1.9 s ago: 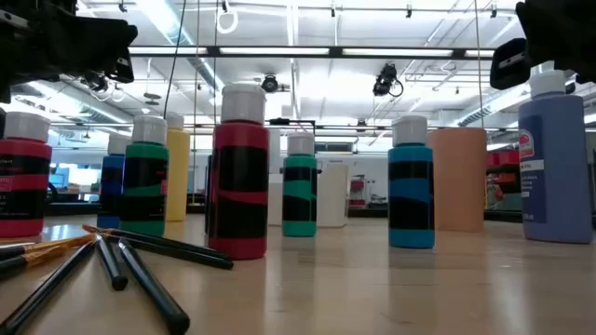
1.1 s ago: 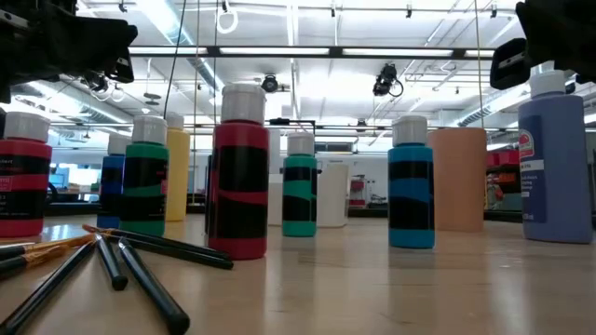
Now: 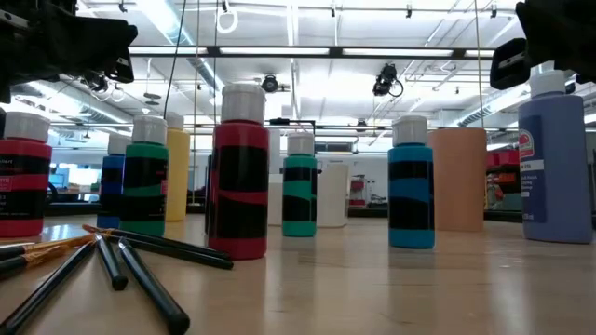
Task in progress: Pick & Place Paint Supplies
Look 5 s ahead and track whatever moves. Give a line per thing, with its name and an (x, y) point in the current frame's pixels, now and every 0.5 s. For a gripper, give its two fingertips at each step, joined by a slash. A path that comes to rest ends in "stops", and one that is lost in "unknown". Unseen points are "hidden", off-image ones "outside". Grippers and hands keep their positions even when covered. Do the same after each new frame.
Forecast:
robot's left gripper: (137, 34)/(128, 29) (137, 34)/(128, 29) (137, 34)/(128, 29) (137, 34)/(128, 29) (137, 34)/(128, 29) (137, 34)/(128, 29) (144, 33)/(137, 28) (165, 52)/(162, 43) (184, 93)/(191, 84) (186, 123)/(195, 117) (187, 118)/(195, 112)
robot's right gripper: (525, 2)/(518, 7) (525, 2)/(518, 7) (525, 2)/(518, 7) (525, 2)/(518, 7) (525, 2)/(518, 7) (516, 3)/(509, 7) (479, 14)/(477, 17) (482, 4)/(470, 17) outside stops

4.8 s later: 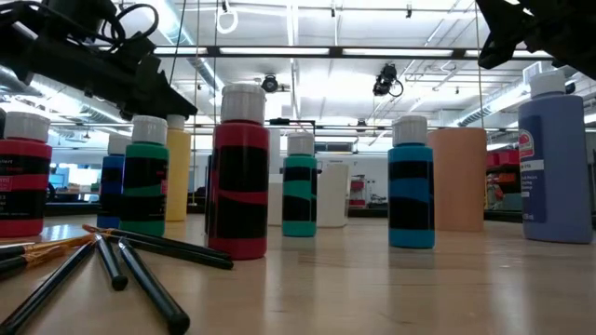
large yellow paint bottle: (174, 167) (174, 167) (178, 160) (199, 122) (223, 80) hidden hidden hidden hidden hidden hidden
robot's left gripper: (187, 116)/(196, 110) (188, 121)/(194, 114) (185, 128)/(189, 125) (205, 52)/(208, 46) (247, 63)/(250, 57) (260, 112)/(266, 109) (265, 133)/(272, 131) (262, 132)/(272, 130) (261, 78)/(270, 73) (246, 52)/(254, 44) (246, 53)/(254, 46)
robot's right gripper: outside outside outside outside outside outside outside outside outside (578, 14)/(518, 40) (545, 30)/(499, 50)

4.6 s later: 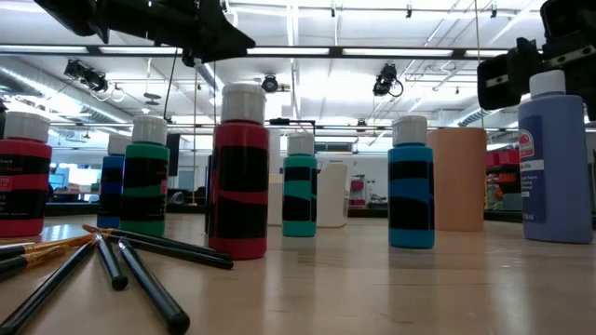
large lavender paint bottle: (554, 159) (554, 159) (555, 159) (526, 139) (450, 90) (374, 41) (322, 88) (286, 148) (284, 157) (283, 167) (282, 172)
robot's left gripper: (246, 52)/(254, 45) (246, 53)/(254, 46) (246, 53)/(254, 46) (233, 22)/(238, 12) (217, 20)/(221, 10) (217, 21)/(221, 13) (217, 21)/(221, 13) (217, 21)/(221, 12) (217, 21)/(221, 12) (217, 21)/(221, 12) (213, 18)/(206, 8)
robot's right gripper: (578, 20)/(519, 44) (546, 37)/(499, 57) (547, 70)/(504, 86) (533, 35)/(509, 46) outside outside (278, 49)/(283, 55) (268, 105)/(274, 109) (264, 127)/(270, 130) (263, 123)/(270, 127) (255, 88)/(264, 98)

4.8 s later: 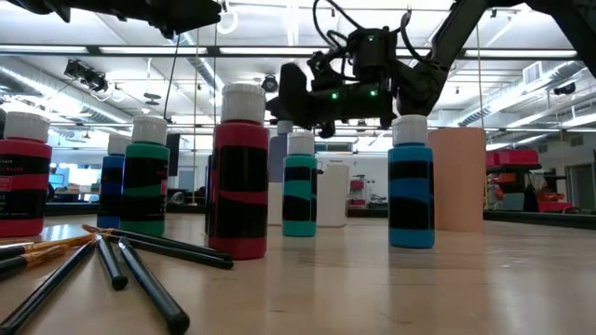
large teal paint bottle: hidden hidden hidden hidden hidden hidden hidden (203, 13) (225, 40) (239, 86) (248, 132)
robot's left gripper: (220, 18)/(221, 9) outside outside outside outside outside outside outside outside (260, 46)/(255, 41) (263, 78)/(258, 74)
robot's right gripper: (261, 103)/(270, 110) (248, 74)/(255, 86) (242, 65)/(249, 78) (243, 55)/(249, 70) (243, 51)/(249, 67) (242, 51)/(248, 67) (242, 51)/(248, 67) (241, 47)/(247, 62) (246, 48)/(255, 61) (284, 47)/(295, 55) (286, 49)/(297, 58)

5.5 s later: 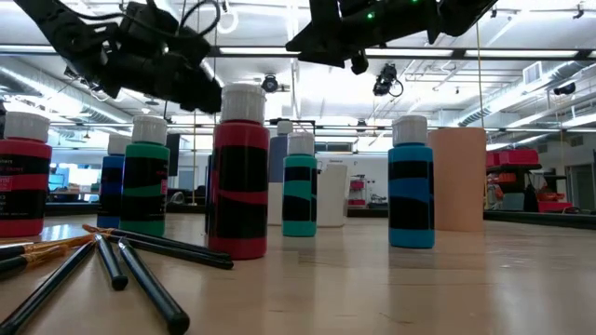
robot's left gripper: (247, 107)/(244, 104) (242, 124)/(241, 121) (238, 131)/(240, 129) (239, 132)/(240, 129) (239, 132)/(240, 129) (240, 130)/(242, 127) (242, 121)/(244, 119) (244, 93)/(247, 89) stops
robot's right gripper: (286, 47)/(297, 56) (285, 44)/(296, 54) (281, 38)/(291, 49) (282, 40)/(291, 52) (282, 40)/(291, 52) (278, 35)/(286, 47) (292, 47)/(289, 65) (382, 117)/(370, 126) (395, 158)/(385, 161) (399, 163)/(393, 164) (333, 51)/(328, 56)

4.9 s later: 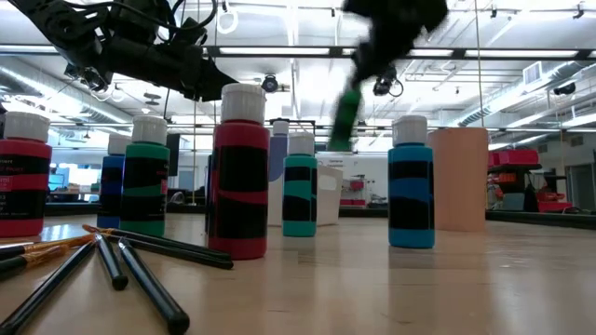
small green paint bottle: (346, 114) (276, 110) hidden hidden hidden hidden hidden hidden hidden hidden hidden
white plastic bin: (283, 195) (283, 195) (274, 195) (265, 195) stops
robot's left gripper: (244, 95)/(247, 91) (244, 94)/(247, 90) (244, 96)/(247, 92) (242, 102)/(245, 98) (243, 101)/(245, 96) (243, 101)/(245, 95) (243, 104)/(242, 93) (241, 75)/(234, 60) (194, 42)/(173, 20) (164, 52)/(131, 28) (164, 52)/(130, 27)
robot's right gripper: (348, 78)/(343, 83) (280, 97)/(274, 98) (255, 154)/(254, 153) (251, 167)/(252, 164) (248, 166)/(250, 159) (255, 159)/(256, 148) (252, 143)/(252, 132) (262, 95)/(264, 88) (296, 51)/(295, 57) (295, 43)/(290, 56) (279, 0)/(273, 21)

